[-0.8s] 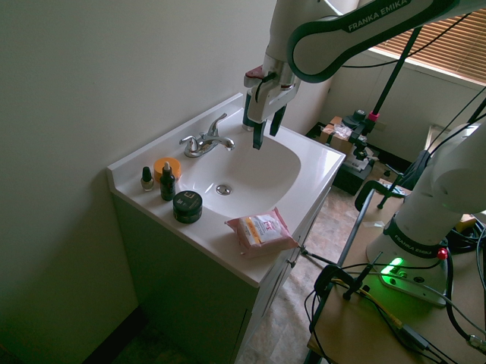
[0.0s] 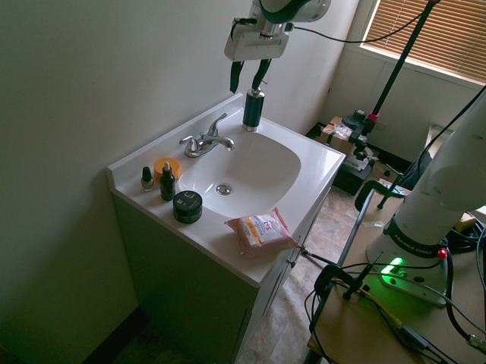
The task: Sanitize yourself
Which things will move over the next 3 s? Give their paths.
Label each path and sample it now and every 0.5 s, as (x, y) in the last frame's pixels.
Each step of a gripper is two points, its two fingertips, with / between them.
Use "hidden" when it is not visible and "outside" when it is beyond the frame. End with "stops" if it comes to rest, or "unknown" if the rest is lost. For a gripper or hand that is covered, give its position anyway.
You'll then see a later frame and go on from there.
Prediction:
robot gripper: (234, 93)/(254, 89) (241, 79)/(255, 78) (248, 71)/(256, 71) (257, 76)/(260, 78) (259, 76)/(262, 77) (259, 77)/(262, 79) (259, 80)/(261, 81)

